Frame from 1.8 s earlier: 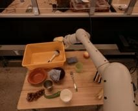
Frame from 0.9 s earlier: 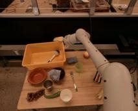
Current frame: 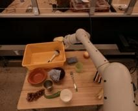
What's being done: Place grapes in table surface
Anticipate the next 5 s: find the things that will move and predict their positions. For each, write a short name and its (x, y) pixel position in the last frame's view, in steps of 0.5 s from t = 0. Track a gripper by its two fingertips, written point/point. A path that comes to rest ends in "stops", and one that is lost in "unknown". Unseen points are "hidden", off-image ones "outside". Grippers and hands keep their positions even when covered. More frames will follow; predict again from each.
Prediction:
robot's right gripper: (64, 47)/(54, 41) (64, 46)/(54, 40) (64, 48)/(52, 43) (65, 52)/(52, 47) (62, 53)/(48, 50) (57, 63)/(40, 64) (42, 72)/(23, 81) (39, 75)/(20, 83) (39, 76)/(19, 82) (40, 78)/(21, 79) (42, 83)/(24, 84)

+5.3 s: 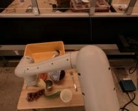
bunch of dark red grapes: (35, 96) (35, 96) (35, 96) (35, 96) (35, 96) (35, 96) (35, 97) (35, 98) (34, 97) (29, 92) (26, 86)
steel cup: (49, 86) (51, 87) (54, 90) (56, 91) stops
green chili pepper: (53, 96) (53, 96) (55, 100) (56, 102) stops
robot's right gripper: (44, 87)/(27, 88) (43, 90)/(27, 91) (43, 87)/(25, 86) (43, 89)/(26, 88) (44, 90)/(28, 88) (44, 93)/(28, 92) (42, 96)/(29, 94) (38, 95)/(33, 95) (35, 94)/(34, 94) (30, 89)/(29, 89) (25, 81)/(24, 81)

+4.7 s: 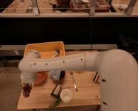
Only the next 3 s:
bunch of dark red grapes: (27, 90) (25, 84) (26, 82) (31, 87) (34, 91) (34, 95) (34, 96)
robot's right gripper: (28, 86)/(26, 86) (24, 79)/(23, 78) (25, 77)/(24, 77) (31, 83)/(30, 83) (34, 88)/(33, 87) (34, 92)/(29, 93) (39, 91)/(24, 94)

